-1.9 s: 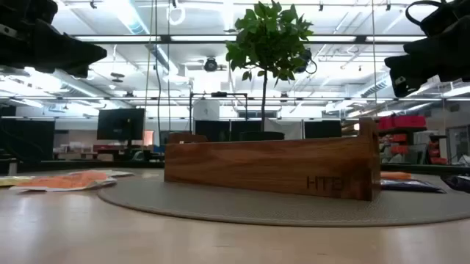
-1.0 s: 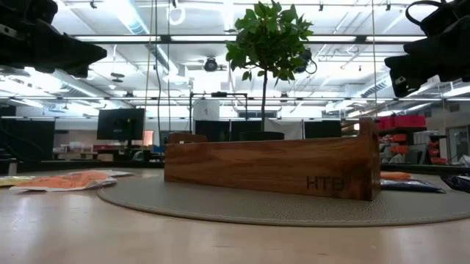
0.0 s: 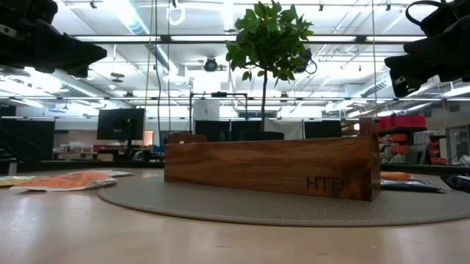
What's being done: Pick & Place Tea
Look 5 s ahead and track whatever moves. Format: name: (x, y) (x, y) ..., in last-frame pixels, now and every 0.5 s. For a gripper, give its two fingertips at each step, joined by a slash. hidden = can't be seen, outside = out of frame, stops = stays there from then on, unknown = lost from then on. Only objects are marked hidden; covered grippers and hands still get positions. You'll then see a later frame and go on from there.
robot's right gripper: (404, 51)/(385, 63) (404, 51)/(385, 63) (400, 29)/(382, 42) (372, 44)/(365, 60) (368, 48)/(363, 64) (385, 78)/(381, 96) (433, 107)/(428, 121) outside/(458, 160) outside/(456, 179) outside/(462, 186) outside/(458, 157)

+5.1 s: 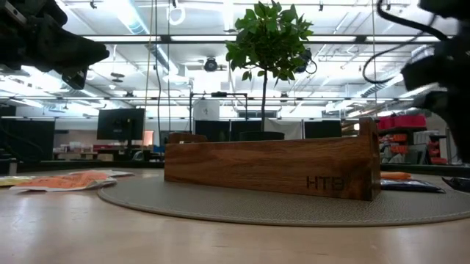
black tea packet: (466, 185) (466, 185) (468, 185) (469, 167) (408, 92) (339, 89) (340, 117) (333, 119) (335, 122) (338, 138) (333, 157)
robot's right gripper: outside outside/(462, 182) outside outside (394, 96)/(394, 96) (332, 91)/(332, 91) (337, 119)/(337, 119) (328, 119)/(328, 119) (325, 119)/(326, 119) (324, 118)/(325, 120) (301, 58)/(303, 65)

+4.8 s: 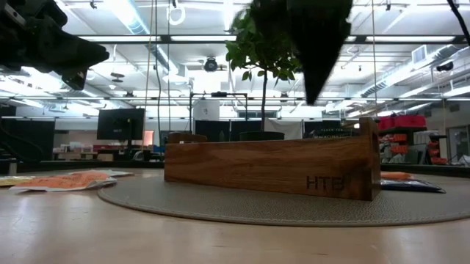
robot's right gripper: (310, 98)/(311, 100) (321, 29)/(322, 41) (409, 9)/(401, 41) outside outside outside outside outside outside outside (355, 81)/(355, 81)

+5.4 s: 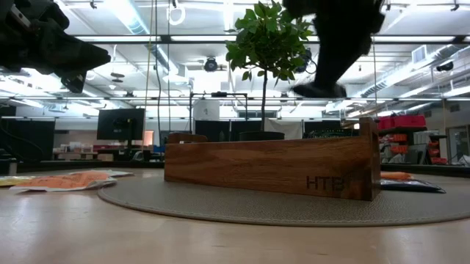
dark navy tea packet: (319, 90) (326, 105) (332, 115) (331, 125) (330, 135) (329, 143) (326, 135) (323, 127) (326, 129) (330, 142) (330, 154)
robot's right gripper: (319, 95)/(319, 95) (331, 110)/(331, 110) (331, 110)/(332, 110) (323, 108)/(327, 109) (323, 102)/(324, 107) (327, 129)/(327, 132) (329, 131)/(329, 131) (333, 129)/(333, 129) (333, 107)/(333, 107) (337, 124)/(337, 124) (326, 104)/(328, 105)

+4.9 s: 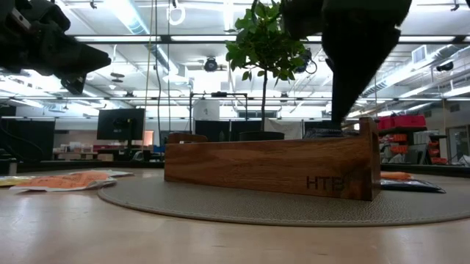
dark tea packet with barcode: hidden hidden hidden hidden hidden hidden hidden hidden (469, 125) (439, 96) (399, 77)
robot's right gripper: (334, 118)/(335, 118) (368, 60)/(368, 66) outside outside outside outside outside outside outside outside (369, 26)/(369, 26)

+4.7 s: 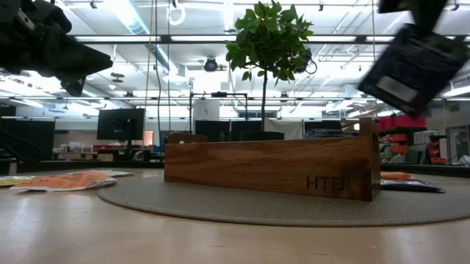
dark tea packet with barcode: (413, 70) (387, 82) (361, 94) (335, 106) (336, 105) (331, 104) (328, 112) (330, 119) (333, 122) (335, 125) (335, 125)
robot's right gripper: (423, 36)/(423, 36) (348, 17)/(347, 17) (340, 40)/(340, 40) (345, 75)/(345, 75) (341, 78)/(341, 78) (339, 67)/(339, 67) (333, 72)/(333, 72) (332, 70)/(332, 81) (303, 35)/(304, 56) (329, 29)/(337, 55) (346, 76)/(358, 100)

